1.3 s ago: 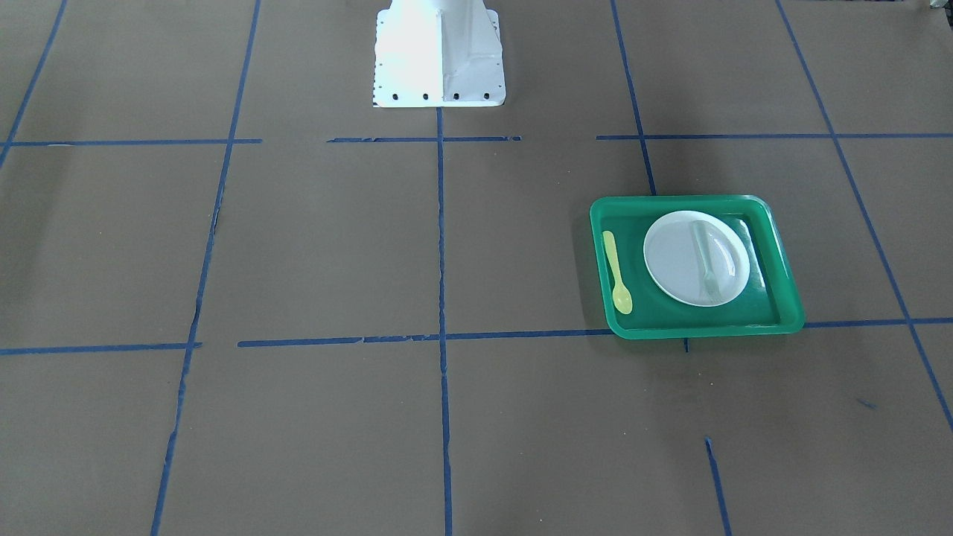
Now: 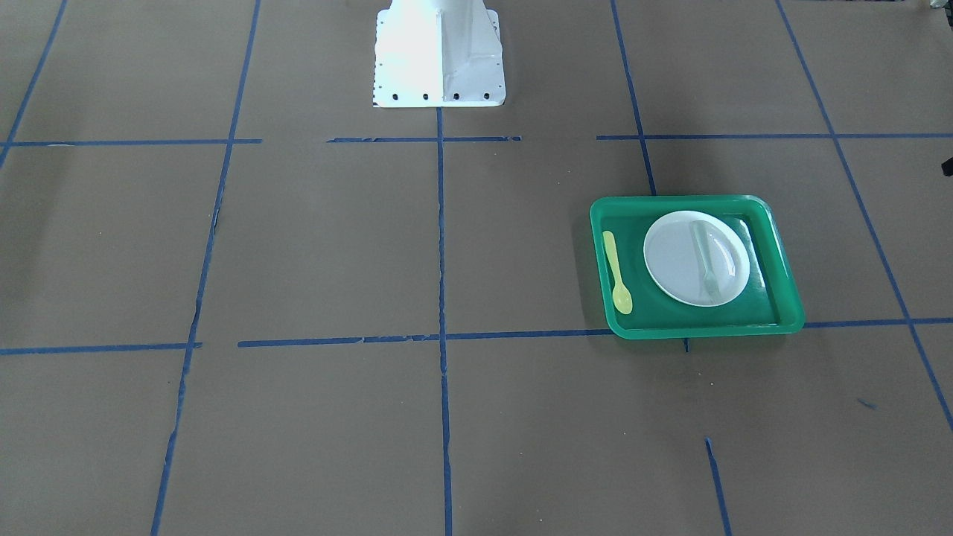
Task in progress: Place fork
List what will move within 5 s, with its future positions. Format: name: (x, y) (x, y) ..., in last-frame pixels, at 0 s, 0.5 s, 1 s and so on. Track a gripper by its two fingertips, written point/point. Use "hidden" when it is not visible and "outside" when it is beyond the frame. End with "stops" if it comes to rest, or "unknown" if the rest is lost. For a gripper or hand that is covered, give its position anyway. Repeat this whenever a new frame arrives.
pale green plastic fork: (704, 258) (704, 258) (704, 258) (704, 258) (704, 258) (704, 258) (702, 258) (724, 261) (755, 267) (768, 270) (758, 270)
robot's left gripper: outside/(922, 179) (858, 227)/(804, 217) (772, 242)/(721, 236) (733, 255)/(686, 250) (724, 256)/(683, 251) (714, 257)/(689, 254) (707, 254)/(691, 253) (704, 250)/(695, 249) (754, 261)/(745, 261) (772, 259)/(763, 259) (780, 257)/(751, 256)

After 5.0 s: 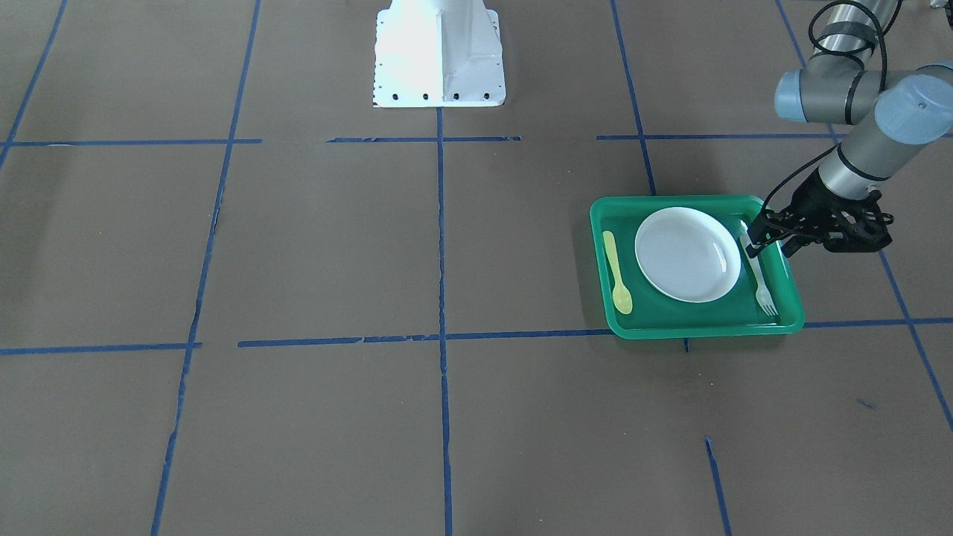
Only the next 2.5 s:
robot's left gripper: (780, 257)/(751, 256) (805, 248)/(760, 248) (909, 229)/(858, 224) outside outside outside

